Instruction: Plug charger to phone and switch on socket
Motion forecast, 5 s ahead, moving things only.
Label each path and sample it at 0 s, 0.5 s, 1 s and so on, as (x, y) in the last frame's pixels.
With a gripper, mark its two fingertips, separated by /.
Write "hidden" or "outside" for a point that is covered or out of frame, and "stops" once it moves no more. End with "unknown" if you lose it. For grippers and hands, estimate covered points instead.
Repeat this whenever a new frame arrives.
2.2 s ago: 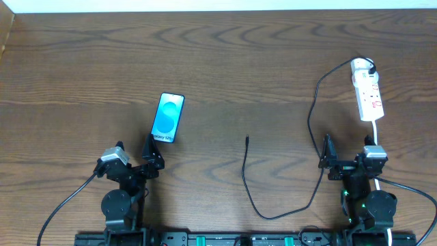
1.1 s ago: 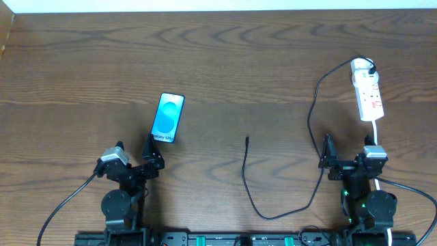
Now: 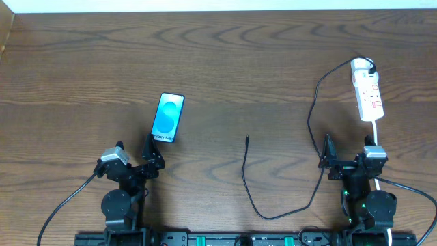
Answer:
robot's left gripper: (122, 142)/(150, 135) (122, 142)/(150, 135) (122, 142)/(150, 135) (122, 142)/(150, 135) (122, 142)/(150, 135) (122, 142)/(150, 135) (121, 142)/(150, 135) (115, 137)/(147, 131) (113, 110)/(146, 103) (122, 102)/(153, 96) (135, 108)/(162, 107)

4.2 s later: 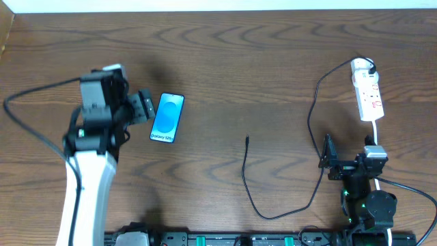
robot's left gripper: (116, 103)/(148, 96) (129, 107)/(159, 105) (143, 108)/(157, 107) (149, 110)/(180, 113) (152, 118)/(181, 121) (150, 111)/(179, 112) (151, 112)/(180, 113) (152, 114)/(180, 116) (152, 114)/(180, 115) (153, 117)/(181, 119) (153, 117)/(181, 120)

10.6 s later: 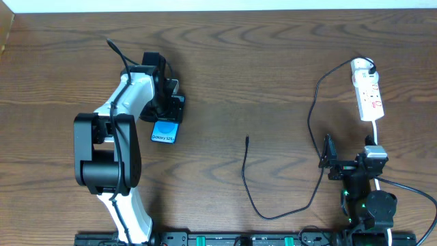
blue-screen smartphone: (168, 118) (168, 109) (188, 103) (212, 94) (216, 96) (218, 91) stops
robot's left gripper: (159, 118)/(179, 121) (160, 109)/(181, 112) (180, 104)/(199, 104) (208, 102)/(218, 85) (214, 104)/(219, 79) (218, 101)/(221, 74) stops

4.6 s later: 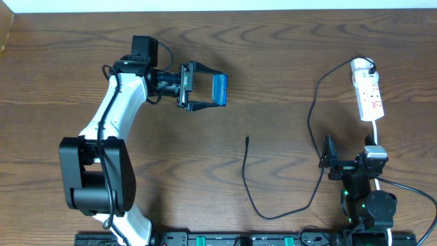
blue-screen smartphone: (219, 90) (220, 89) (220, 89) (220, 89) (220, 89) (220, 89) (219, 90) (216, 89) (215, 86) (212, 85) (205, 84)
robot's left gripper: (218, 101)/(220, 74) (219, 101)/(221, 73) (219, 100)/(221, 73) (219, 100)/(221, 73) (219, 100)/(221, 73) (219, 100)/(221, 73) (218, 101)/(221, 74) (213, 98)/(218, 73) (213, 91)/(218, 68) (211, 91)/(216, 68) (202, 91)/(209, 68)
robot's right gripper: (328, 136)/(365, 137) (328, 136)/(365, 137) (328, 136)/(365, 137) (328, 136)/(365, 137) (328, 136)/(365, 137) (328, 136)/(365, 137) (328, 136)/(365, 137) (333, 131)/(372, 132) (343, 126)/(385, 125) (323, 84)/(363, 76) (284, 72)/(305, 61)

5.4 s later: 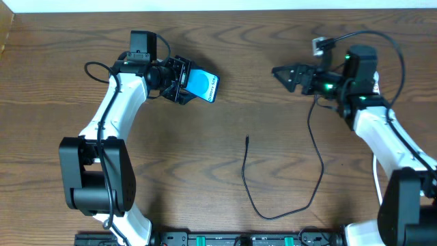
blue-screen smartphone: (199, 83) (200, 85) (215, 89) (225, 93) (232, 96) (237, 96) (237, 96) (238, 96) (240, 97) (241, 98) (262, 82)
robot's left gripper: (195, 92)/(201, 69) (199, 94)/(205, 71) (213, 99)/(218, 76) (225, 104)/(231, 81) (230, 105)/(237, 81) (236, 107)/(241, 83) (236, 105)/(242, 82) (236, 105)/(242, 82) (236, 105)/(242, 81) (239, 91)/(240, 87) (234, 96)/(242, 66)
robot's right gripper: (271, 72)/(287, 73) (240, 87)/(255, 86) (235, 92)/(251, 92) (229, 97)/(246, 96) (233, 97)/(246, 97) (236, 97)/(245, 96) (238, 96)/(244, 96) (239, 96)/(243, 96) (240, 96)/(242, 96) (241, 98)/(241, 98) (265, 83)/(265, 83)

